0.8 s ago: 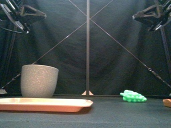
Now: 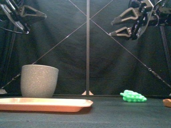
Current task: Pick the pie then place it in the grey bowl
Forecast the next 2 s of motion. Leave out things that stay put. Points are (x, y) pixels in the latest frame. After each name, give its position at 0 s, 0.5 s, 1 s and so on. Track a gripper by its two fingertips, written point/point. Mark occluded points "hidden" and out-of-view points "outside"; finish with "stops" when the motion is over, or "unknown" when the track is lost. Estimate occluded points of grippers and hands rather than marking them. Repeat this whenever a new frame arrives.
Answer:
left gripper: (46, 16)/(46, 18) (46, 16)/(45, 18) (46, 18)/(45, 20) (45, 21)/(44, 23) (45, 23)/(44, 25)
right gripper: (112, 24)/(110, 34) (139, 30)/(136, 52) outside outside outside

